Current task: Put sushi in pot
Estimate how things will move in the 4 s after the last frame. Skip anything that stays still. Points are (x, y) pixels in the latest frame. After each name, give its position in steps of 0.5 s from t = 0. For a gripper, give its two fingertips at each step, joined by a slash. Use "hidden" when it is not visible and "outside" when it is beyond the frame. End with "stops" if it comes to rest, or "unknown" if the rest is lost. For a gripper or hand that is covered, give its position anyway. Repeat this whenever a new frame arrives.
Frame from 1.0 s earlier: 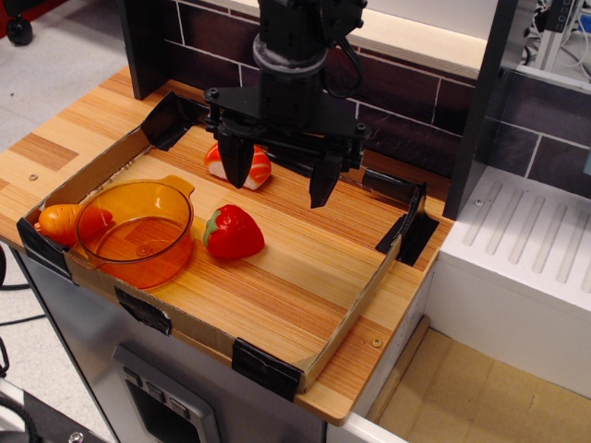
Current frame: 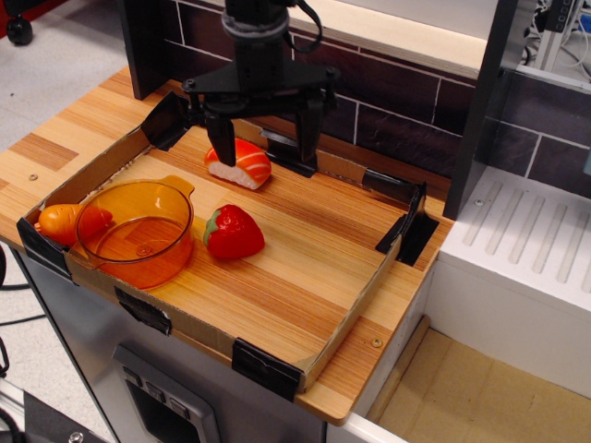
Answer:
salmon sushi piece: (238, 164) (238, 164) (238, 164) (238, 165) (239, 163) (227, 121) (145, 169) (122, 206) (139, 238)
black robot gripper: (228, 166)/(307, 162) (222, 167)/(287, 147) (221, 175)/(273, 151) (217, 189)/(265, 162) (228, 186)/(261, 163) (213, 149)/(253, 125) (124, 199)/(177, 179) (99, 234)/(153, 215) (94, 249)/(169, 222)

